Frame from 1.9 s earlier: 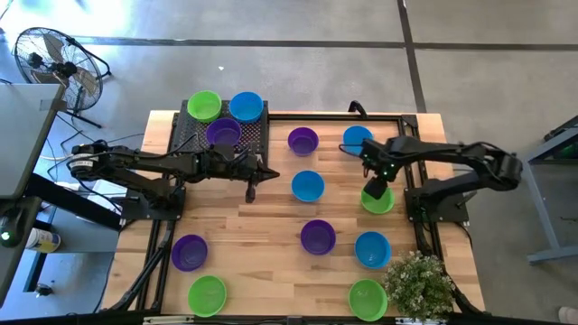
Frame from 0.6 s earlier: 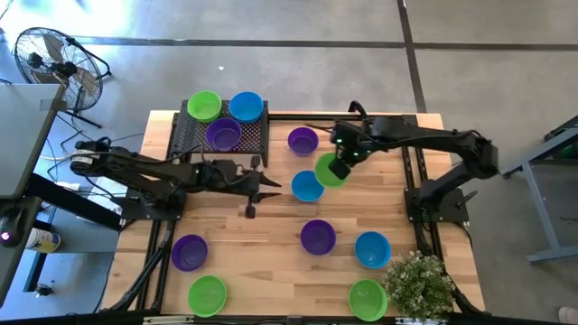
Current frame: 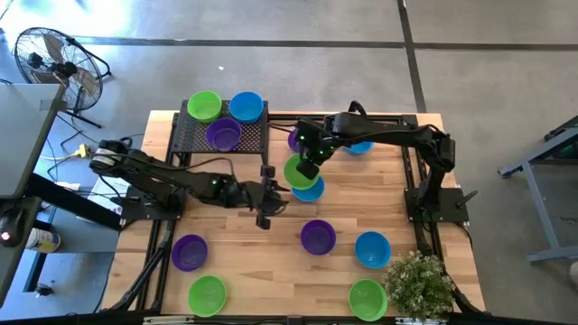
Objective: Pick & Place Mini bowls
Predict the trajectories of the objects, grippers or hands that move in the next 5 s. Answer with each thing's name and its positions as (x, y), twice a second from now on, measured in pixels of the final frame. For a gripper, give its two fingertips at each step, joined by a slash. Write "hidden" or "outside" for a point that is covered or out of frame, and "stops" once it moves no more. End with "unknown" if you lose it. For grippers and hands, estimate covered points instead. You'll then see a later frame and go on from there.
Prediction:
green mini bowl: (301, 172) (300, 179) (297, 181) (293, 184) (283, 179) (273, 164) (250, 131) (219, 107) (201, 105) (193, 104) (203, 103)
robot's left gripper: (291, 191)/(289, 201) (294, 187)/(292, 196) (288, 188)/(286, 196) (283, 189)/(281, 194) (279, 193)/(279, 193) (273, 188)/(273, 188) (252, 139)/(252, 139) (227, 120)/(227, 120) (205, 116)/(205, 116) (205, 109)/(205, 109) (216, 107)/(216, 107)
robot's right gripper: (312, 159)/(312, 159) (310, 166)/(310, 166) (307, 169)/(307, 169) (303, 174)/(303, 174) (303, 177)/(304, 174) (324, 172)/(324, 172) (330, 187)/(330, 187) (331, 184)/(331, 184) (348, 142)/(348, 142) (372, 118)/(372, 118) (366, 123)/(366, 123)

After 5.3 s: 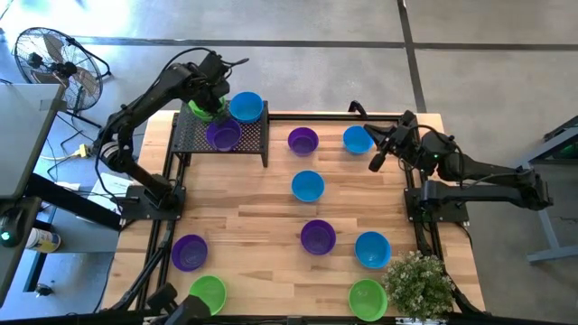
robot's left gripper: (216, 107)/(216, 107) (211, 112)/(213, 115) (210, 113)/(211, 113) (228, 127)/(228, 127) (250, 151)/(250, 151) (258, 169)/(258, 169) (260, 175)/(260, 175) (262, 176)/(262, 176) stops
robot's right gripper: (364, 126)/(364, 126) (364, 127)/(364, 127) (363, 128)/(363, 128) (357, 136)/(357, 136) (345, 146)/(345, 146) (335, 168)/(338, 164) (335, 167)/(340, 163) (354, 151)/(358, 146) (368, 139)/(377, 138) (368, 143)/(375, 143) (367, 143)/(367, 143)

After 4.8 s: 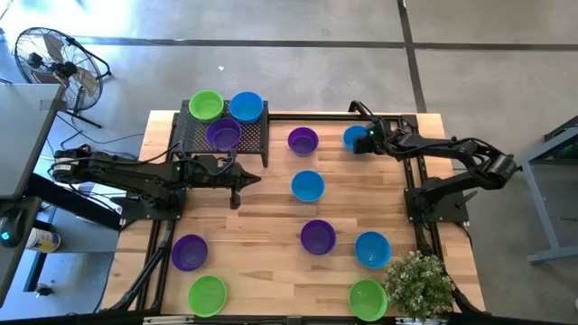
blue mini bowl: (358, 139) (346, 144) (320, 151) (297, 158) (293, 162) (288, 166) (283, 168) (270, 145) (253, 118) (240, 98) (243, 102)
robot's left gripper: (262, 179)/(262, 179) (262, 184)/(262, 184) (271, 175)/(271, 179) (282, 174)/(281, 182) (284, 172)/(283, 180) (279, 173)/(278, 180) (275, 180)/(275, 180) (268, 167)/(268, 167) (258, 131)/(258, 131) (250, 111)/(250, 111) (252, 112)/(252, 112)
robot's right gripper: (367, 144)/(371, 144) (358, 140)/(358, 140) (332, 142)/(332, 142) (309, 147)/(309, 147) (303, 150)/(304, 150) (296, 154)/(297, 154) (292, 154)/(293, 152) (317, 146)/(319, 143) (322, 167)/(323, 167) (325, 171)/(325, 171) (325, 171)/(325, 171)

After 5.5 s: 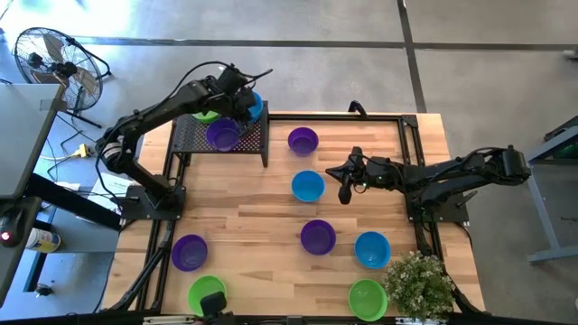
robot's left gripper: (251, 114)/(253, 117) (250, 110)/(252, 117) (251, 108)/(252, 110) (272, 118)/(272, 118) (276, 139)/(276, 139) (274, 164)/(274, 164) (274, 171)/(274, 171) (273, 175)/(273, 175) (273, 184)/(273, 184) (260, 203)/(260, 203) (231, 224)/(230, 230)
robot's right gripper: (325, 171)/(325, 171) (325, 171)/(325, 171) (326, 171)/(326, 171) (326, 170)/(326, 170) (325, 170)/(325, 170) (322, 170)/(322, 170) (320, 173)/(321, 171) (320, 176)/(322, 170) (321, 181)/(322, 174) stops

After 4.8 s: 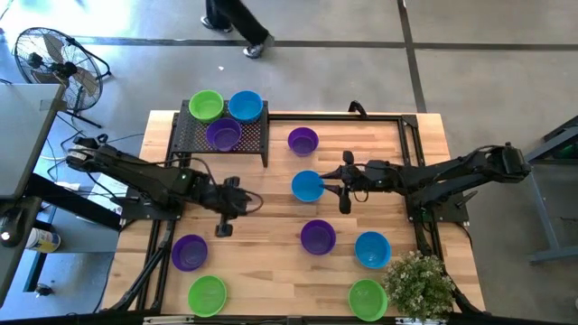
purple mini bowl: (189, 253) (189, 253) (193, 253) (218, 246) (240, 206) (241, 197) (242, 190) (240, 191) (239, 188) (239, 183) (234, 153)
robot's left gripper: (247, 214)/(247, 215) (216, 233)/(214, 243) (206, 240)/(204, 249) (226, 229)/(226, 230) (238, 188)/(238, 188) (236, 178)/(238, 185) (242, 207)/(242, 208) (238, 204)/(239, 214) (243, 200)/(244, 206) (241, 201)/(241, 201) (240, 164)/(240, 164)

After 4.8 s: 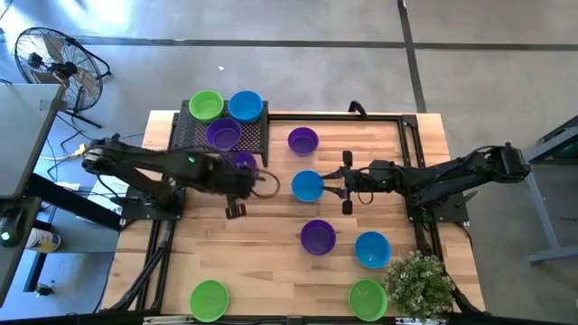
purple mini bowl: (241, 168) (224, 132) (223, 132) (221, 132) (219, 132) (221, 132) (224, 131) (230, 129) (224, 131) stops
robot's left gripper: (246, 186)/(246, 186) (230, 141)/(230, 142) (230, 137)/(230, 137) (230, 140)/(230, 140) (227, 142)/(228, 145) (225, 137)/(228, 142) (229, 142)/(229, 143) (235, 130)/(235, 131) (226, 142)/(226, 142) (225, 139)/(229, 146) (250, 133)/(251, 136)
robot's right gripper: (319, 186)/(319, 179) (319, 186)/(319, 179) (319, 186)/(319, 179) (319, 187)/(320, 180) (319, 187)/(320, 180) (319, 187)/(320, 180) (320, 187)/(320, 180) (320, 180)/(321, 173) (320, 179)/(321, 172) (320, 179)/(321, 172) (320, 171)/(322, 164)

